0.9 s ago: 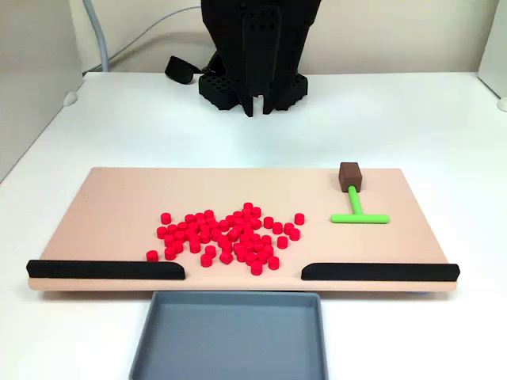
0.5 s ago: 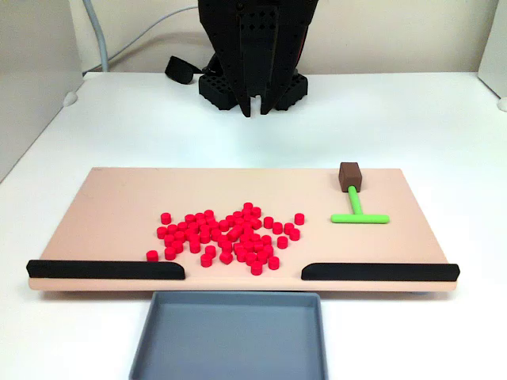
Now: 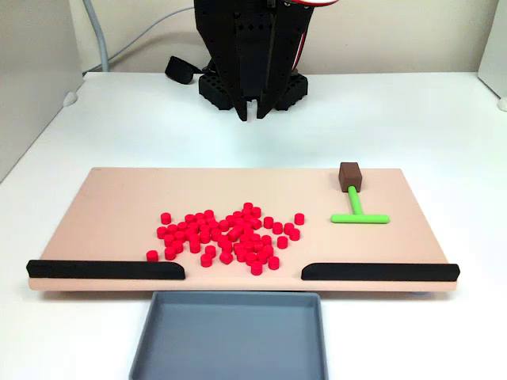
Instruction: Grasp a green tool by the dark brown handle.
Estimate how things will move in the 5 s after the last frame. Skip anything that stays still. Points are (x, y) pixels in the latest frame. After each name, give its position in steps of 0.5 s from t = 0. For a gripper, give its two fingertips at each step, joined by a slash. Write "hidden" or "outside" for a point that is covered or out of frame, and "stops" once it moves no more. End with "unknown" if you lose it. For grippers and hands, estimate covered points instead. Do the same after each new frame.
gripper: (248, 119)/(248, 119) (243, 120)/(243, 120) (254, 124)/(254, 124) (294, 130)/(294, 130) (326, 135)/(327, 135) (338, 140)/(340, 140) (341, 141)/(353, 141) (334, 150)/(357, 150) (331, 159)/(354, 160) (333, 165)/(357, 166) (333, 172)/(356, 173)

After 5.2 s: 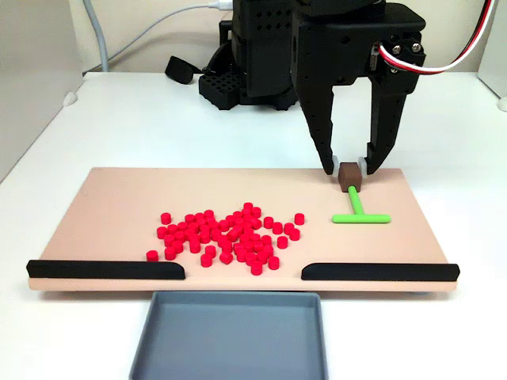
green tool with brown handle: (355, 196) (355, 196) (357, 195) (360, 195) (359, 189) (343, 174) (304, 156) (265, 139) (251, 139) (236, 140) (225, 141)
gripper: (334, 176)/(356, 177) (337, 176)/(358, 177) (339, 175)/(352, 175) (343, 174)/(355, 174) (341, 172)/(354, 172) (330, 144)/(344, 145) (292, 127)/(306, 127) (251, 123)/(264, 123) (234, 123)/(248, 123) (219, 125)/(233, 125) (213, 126)/(227, 126)

